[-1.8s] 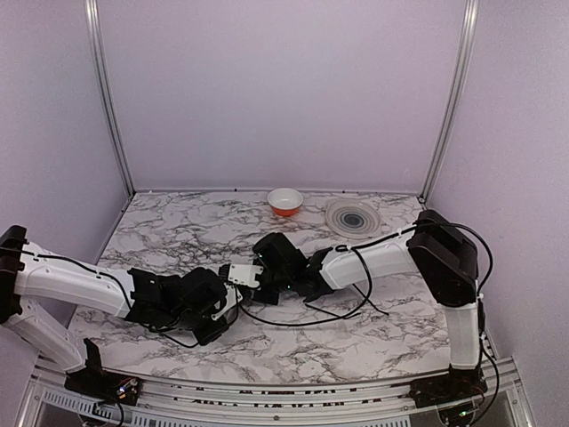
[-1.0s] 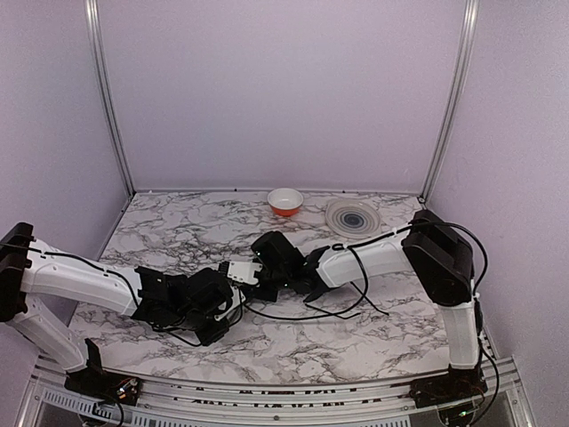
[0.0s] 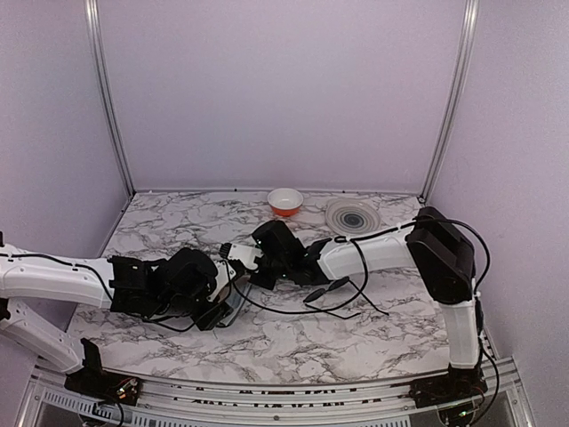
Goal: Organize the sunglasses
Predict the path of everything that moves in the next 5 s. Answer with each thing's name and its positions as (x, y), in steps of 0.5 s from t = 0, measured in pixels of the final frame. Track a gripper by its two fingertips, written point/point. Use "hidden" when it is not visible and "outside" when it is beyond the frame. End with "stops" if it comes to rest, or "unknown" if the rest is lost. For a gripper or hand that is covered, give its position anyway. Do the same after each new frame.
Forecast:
dark sunglasses: (337, 296) (337, 296) (337, 296) (337, 296) (337, 296) (337, 296) (337, 296) (336, 296) (334, 289) (329, 278) (327, 271)
robot's left gripper: (217, 295)/(231, 312) (219, 290)/(233, 306) (219, 246)/(247, 276) (233, 225)/(266, 250) (251, 236)/(277, 257) (254, 255)/(275, 276) (255, 261)/(275, 282) (257, 261)/(276, 281) (257, 262)/(276, 282) (264, 260)/(285, 283) (282, 265)/(299, 283)
robot's right gripper: (249, 266)/(250, 262) (265, 260)/(268, 255) (303, 250)/(309, 244) (355, 227)/(370, 220) (364, 252)/(377, 246) (351, 289)/(360, 284) (351, 293)/(359, 288) (350, 289)/(355, 285) (350, 287)/(352, 286) (332, 252)/(333, 252) (324, 244)/(324, 243)

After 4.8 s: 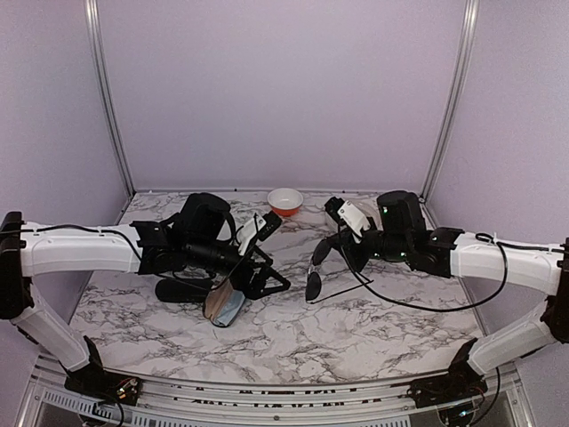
dark sunglasses: (327, 271) (326, 271) (325, 270) (320, 263) (317, 272) (319, 288) (330, 313) stops
robot's left gripper: (271, 264)/(288, 286) (295, 268)/(311, 280) (314, 264)/(325, 269) (313, 258)/(324, 261) (313, 255)/(323, 259) (310, 252)/(321, 255) (294, 257)/(310, 264) (313, 296)/(323, 314) (334, 296)/(342, 311) (328, 306)/(335, 318) (332, 310)/(334, 315)
robot's right gripper: (327, 243)/(328, 242) (324, 242)/(324, 241) (318, 239)/(319, 239) (317, 233)/(319, 232) (316, 227)/(329, 226) (363, 190)/(379, 190) (356, 267)/(368, 265) (362, 278)/(376, 276) (374, 275)/(388, 274) (377, 278)/(391, 277) (376, 280)/(389, 279)

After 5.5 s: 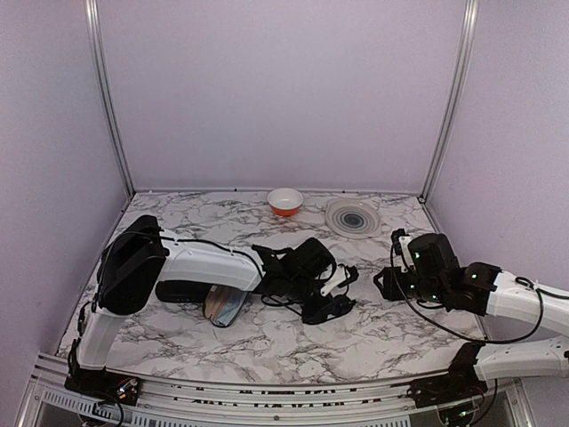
dark sunglasses: (328, 310) (282, 286) (247, 287) (235, 295) (234, 296) stops
robot's left gripper: (331, 309)/(332, 311) (285, 270)/(287, 271) (244, 284)/(245, 285) (237, 292)/(238, 292) (237, 292)/(239, 293) (232, 298)/(233, 299) (231, 295)/(239, 298) (231, 281)/(249, 286) (191, 248)/(207, 252) (194, 270)/(207, 274) (206, 282)/(218, 287)
robot's right gripper: (375, 278)/(389, 277) (370, 271)/(384, 269) (363, 275)/(377, 273) (362, 276)/(376, 274) (362, 276)/(376, 275) (362, 276)/(376, 275) (362, 276)/(376, 275) (353, 277)/(366, 275) (290, 295)/(298, 292) (256, 309)/(257, 309) (246, 310)/(246, 310)

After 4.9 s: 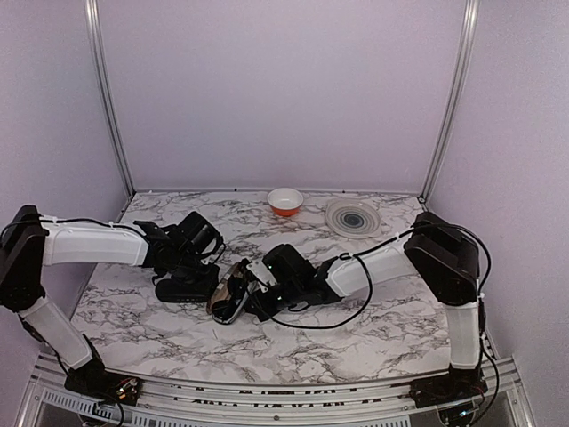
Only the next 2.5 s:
brown plaid glasses case: (231, 294) (234, 296) (239, 299) stops
robot's left gripper: (205, 282)/(217, 286) (211, 281)/(223, 286) (220, 282)/(232, 287) (204, 252)/(222, 258) (138, 227)/(174, 232) (103, 219)/(141, 219)
robot's right gripper: (246, 310)/(246, 310) (245, 311)/(245, 311) (244, 313)/(245, 313) (265, 268)/(276, 263) (317, 244)/(342, 235) (391, 209)/(427, 211)

